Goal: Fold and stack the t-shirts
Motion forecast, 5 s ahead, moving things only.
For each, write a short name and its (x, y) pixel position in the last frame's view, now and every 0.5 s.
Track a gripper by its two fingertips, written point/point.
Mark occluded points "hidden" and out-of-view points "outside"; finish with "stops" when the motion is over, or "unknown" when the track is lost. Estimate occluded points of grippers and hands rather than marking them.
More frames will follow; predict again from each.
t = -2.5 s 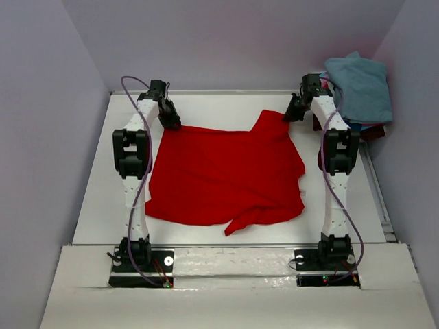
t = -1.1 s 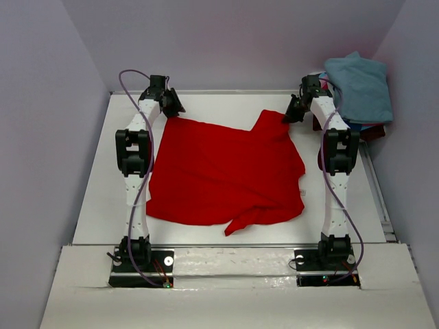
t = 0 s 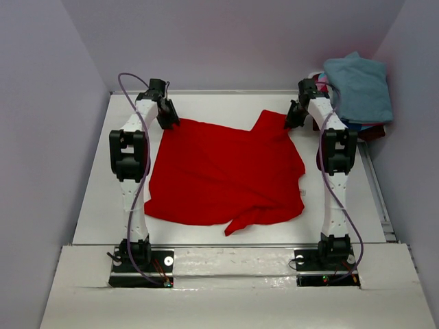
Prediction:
red t-shirt: (227, 171) (227, 171) (227, 170) (228, 170) (228, 171) (225, 170) (222, 168) (218, 166) stops
robot's left gripper: (173, 128)/(179, 126) (173, 135)/(179, 133) (174, 136)/(180, 134) (177, 140)/(182, 138) (176, 140)/(182, 137) (174, 136)/(180, 132) (167, 133)/(172, 129) (160, 133)/(165, 129) stops
robot's right gripper: (284, 128)/(284, 128) (284, 126)/(285, 127) (278, 119)/(286, 121) (271, 111)/(287, 114) (267, 111)/(284, 115) (266, 115)/(286, 120) (263, 138)/(282, 144) (255, 124)/(273, 130) (253, 124)/(270, 130) (251, 122)/(269, 128) (256, 129)/(274, 136)

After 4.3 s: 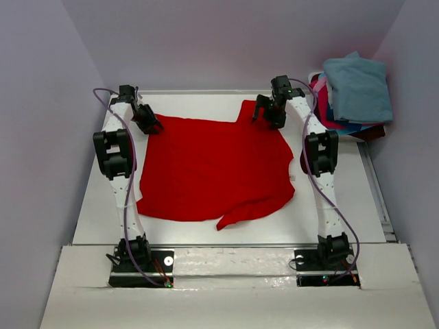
robot's left gripper: (157, 133)/(163, 128) (158, 133)/(163, 128) (158, 133)/(163, 128) (157, 133)/(163, 128) (157, 133)/(164, 128) (157, 133)/(164, 126) (157, 136)/(165, 129) (156, 127)/(166, 119) (151, 118)/(163, 109) (143, 118)/(157, 107) (145, 120)/(159, 110)
robot's right gripper: (252, 122)/(269, 128) (254, 126)/(272, 132) (258, 131)/(276, 137) (257, 120)/(275, 126) (249, 107)/(265, 113) (250, 116)/(259, 119) (253, 105)/(264, 113) (253, 104)/(267, 112) (253, 102)/(270, 108) (258, 113)/(275, 118) (261, 106)/(278, 112)

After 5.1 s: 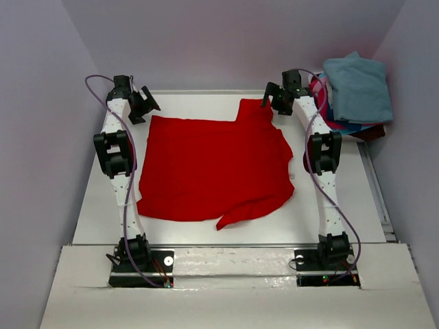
robot's left gripper: (145, 120)/(159, 110) (146, 122)/(159, 111) (149, 121)/(160, 112) (151, 120)/(159, 113) (153, 120)/(158, 116) (154, 119)/(156, 117) (155, 119)/(155, 119) (156, 119)/(156, 119) (157, 120)/(157, 120) (155, 114)/(155, 114) (153, 116)/(153, 116)
robot's right gripper: (261, 107)/(278, 112) (262, 105)/(278, 111) (263, 106)/(276, 110) (262, 105)/(273, 109) (261, 105)/(270, 108) (263, 106)/(268, 108) (265, 107)/(265, 107) (265, 109)/(265, 109) (267, 103)/(267, 103) stops

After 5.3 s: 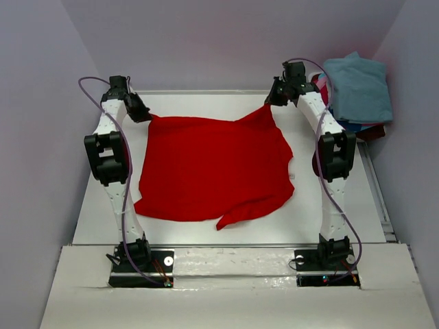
red t-shirt: (215, 167) (215, 168) (215, 170) (215, 172) (215, 175) (215, 178) stops
robot's left gripper: (152, 118)/(152, 118) (151, 123)/(151, 123) (150, 125)/(150, 125) (148, 134)/(148, 134) (142, 135)/(142, 135) (143, 140)/(143, 140) (144, 142)/(144, 142) (146, 149)/(147, 148) stops
robot's right gripper: (266, 101)/(266, 101) (268, 111)/(268, 111) (271, 114)/(271, 114) (277, 123)/(277, 123) (282, 128)/(282, 128) (282, 136)/(282, 136) (281, 143)/(281, 143) (281, 150)/(281, 150) (281, 154)/(281, 154) stops

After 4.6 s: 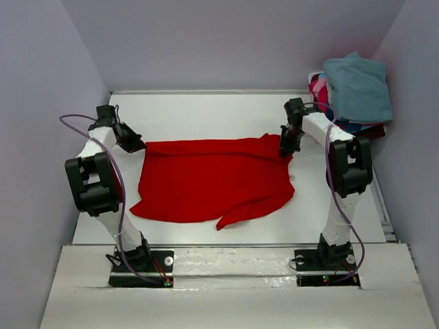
robot's left gripper: (145, 146)/(145, 146) (146, 152)/(146, 151) (147, 157)/(147, 157) (144, 162)/(149, 156) (145, 162)/(150, 155) (147, 152)/(151, 148) (154, 155)/(158, 150) (153, 160)/(159, 155) (154, 171)/(160, 166) (149, 150)/(155, 145) (152, 159)/(157, 154)

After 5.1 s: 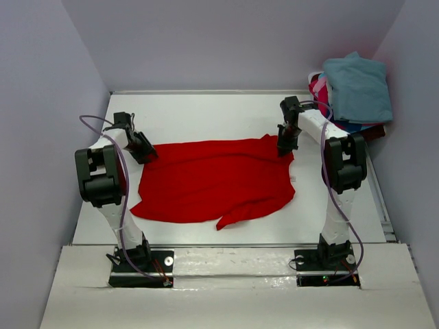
robot's left gripper: (152, 161)/(158, 156) (152, 166)/(158, 160) (153, 173)/(159, 168) (153, 172)/(159, 167) (153, 172)/(160, 167) (153, 172)/(160, 167) (154, 172)/(160, 167) stops
robot's right gripper: (279, 157)/(279, 157) (279, 158)/(279, 158) (277, 158)/(281, 158) (272, 121)/(279, 123) (265, 134)/(270, 136) (264, 135)/(269, 137) (265, 137)/(271, 139) (268, 139)/(269, 139) (266, 139)/(266, 139) (264, 152)/(264, 152) (253, 167)/(253, 167)

